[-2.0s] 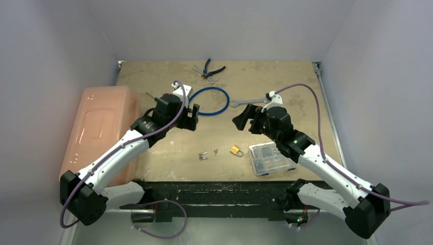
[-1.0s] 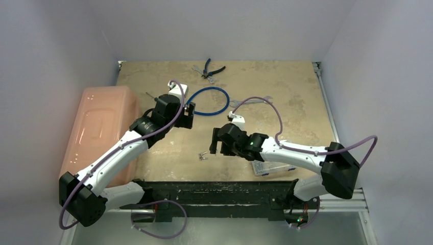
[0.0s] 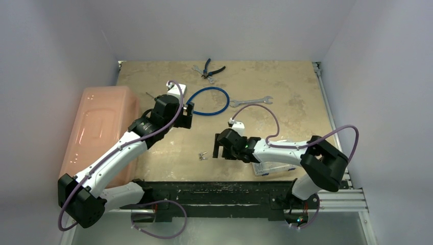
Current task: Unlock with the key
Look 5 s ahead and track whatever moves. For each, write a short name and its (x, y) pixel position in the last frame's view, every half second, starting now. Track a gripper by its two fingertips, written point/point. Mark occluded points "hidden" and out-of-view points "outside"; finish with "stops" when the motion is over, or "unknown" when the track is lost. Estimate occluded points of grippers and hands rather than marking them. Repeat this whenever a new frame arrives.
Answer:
robot's right gripper: (215, 153)/(233, 154) (223, 148)/(241, 151) (231, 142)/(249, 145) (229, 139)/(248, 144) (234, 143)/(251, 148) (233, 143)/(247, 147) (233, 143)/(242, 144) (226, 143)/(240, 142) (221, 142)/(237, 139) (208, 147)/(221, 142) (208, 154)/(219, 149)

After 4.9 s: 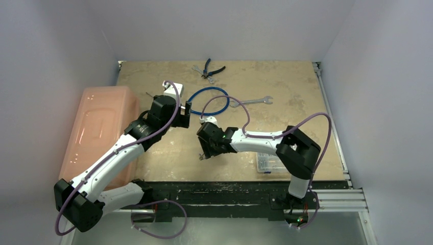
small silver key: hidden hidden hidden hidden hidden hidden (229, 120) (231, 115) (232, 110) (231, 107) (230, 106)
robot's left gripper: (168, 112)/(188, 116) (168, 112)/(188, 116) (168, 112)/(188, 116) (168, 112)/(188, 116) (169, 112)/(188, 116) (175, 111)/(193, 116) (198, 112)/(210, 122) (213, 112)/(215, 123) (223, 113)/(223, 121) (227, 110)/(227, 115) (230, 109)/(230, 113)
robot's right gripper: (208, 153)/(219, 148) (210, 153)/(219, 149) (210, 152)/(218, 149) (212, 150)/(217, 148) (213, 147)/(214, 147) (216, 141)/(216, 141) (226, 117)/(226, 117) (234, 109)/(234, 109) (235, 104)/(235, 104) stops

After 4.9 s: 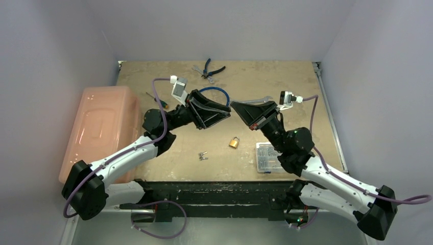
small silver key: (230, 106) (229, 107) (228, 109) (218, 120) (208, 131) (202, 141) (202, 146) (203, 151) stops
robot's left gripper: (230, 109)/(229, 113) (230, 109)/(230, 110) (228, 111)/(229, 111) (213, 120)/(214, 120) (206, 133)/(207, 134) (199, 144)/(200, 145) (202, 149)/(202, 150) (203, 153)/(203, 153) stops
robot's right gripper: (232, 102)/(232, 102) (231, 102)/(231, 102) (230, 108)/(230, 107) (234, 123)/(242, 114) (221, 138)/(228, 125) (210, 152)/(213, 140) (205, 152)/(206, 144) (204, 149)/(204, 148) (204, 151)/(204, 150) stops

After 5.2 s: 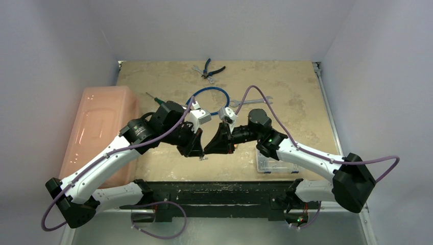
small silver key: (204, 153) (207, 152) (215, 139) (247, 125) (259, 126) (262, 126) (257, 126) (237, 129) (224, 133) (221, 134) (220, 135)
robot's left gripper: (203, 153)/(204, 154) (198, 143)/(209, 155) (193, 132)/(208, 145) (206, 132)/(221, 139) (224, 137)/(238, 142) (228, 138)/(241, 144) (224, 133)/(237, 141) (214, 118)/(223, 132) (214, 123)/(218, 135) (220, 130)/(221, 137) (220, 132)/(221, 135)
robot's right gripper: (204, 152)/(204, 151) (206, 154)/(206, 153) (216, 138)/(217, 137) (251, 125)/(252, 125) (262, 126)/(263, 126) (264, 127)/(265, 127) (263, 127)/(264, 127) (240, 125)/(241, 125) (228, 132)/(228, 132) (222, 133)/(223, 133) (222, 133)/(222, 133)

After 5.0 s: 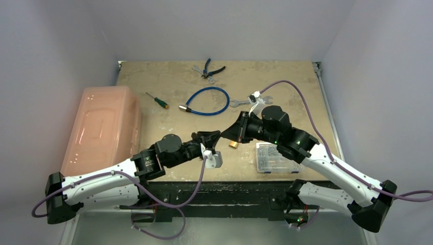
small silver key: (220, 135) hidden hidden (221, 162) (220, 164) (218, 164) stops
robot's left gripper: (220, 132)/(221, 135) (220, 137)/(221, 138) (222, 147)/(223, 148) (220, 161)/(221, 162) (217, 166)/(217, 168) (216, 167)/(216, 168) (216, 166)/(216, 167) (216, 165)/(216, 166) (216, 164)/(216, 165) (215, 164)/(216, 165) (214, 163)/(216, 169)
robot's right gripper: (222, 133)/(222, 133) (218, 135)/(225, 135) (228, 133)/(238, 128) (229, 151)/(236, 139) (224, 165)/(224, 152) (219, 167)/(219, 158) (218, 164)/(219, 158) (218, 166)/(219, 159) (218, 165)/(219, 159) (217, 163)/(217, 162) (217, 165)/(217, 165)

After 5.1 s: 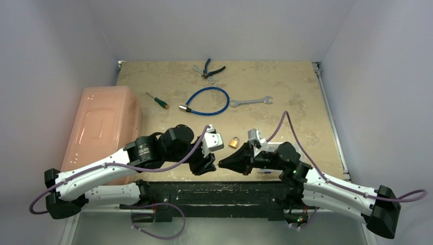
small brass padlock: (234, 143) (234, 143) (234, 143) hidden (234, 143) hidden hidden hidden hidden hidden (232, 122)
small silver key: (217, 164) (226, 148) (245, 135) (263, 132) (269, 133) (269, 133) (269, 133) (270, 132) (265, 130) (258, 128) (252, 126)
robot's left gripper: (213, 159)/(216, 168) (197, 135)/(211, 154) (207, 137)/(225, 150) (220, 137)/(237, 146) (230, 136)/(245, 143) (229, 139)/(240, 144) (232, 140)/(239, 143) (232, 140)/(239, 143) (234, 126)/(241, 126) (227, 119)/(233, 116) (229, 121)/(232, 115)
robot's right gripper: (219, 164)/(219, 163) (229, 149)/(229, 148) (249, 132)/(249, 132) (267, 134)/(267, 134) (271, 135)/(271, 135) (271, 135)/(272, 135) (272, 135)/(272, 135) (272, 135)/(273, 135) (269, 134)/(270, 134) (263, 129)/(264, 129) (253, 127)/(253, 127)

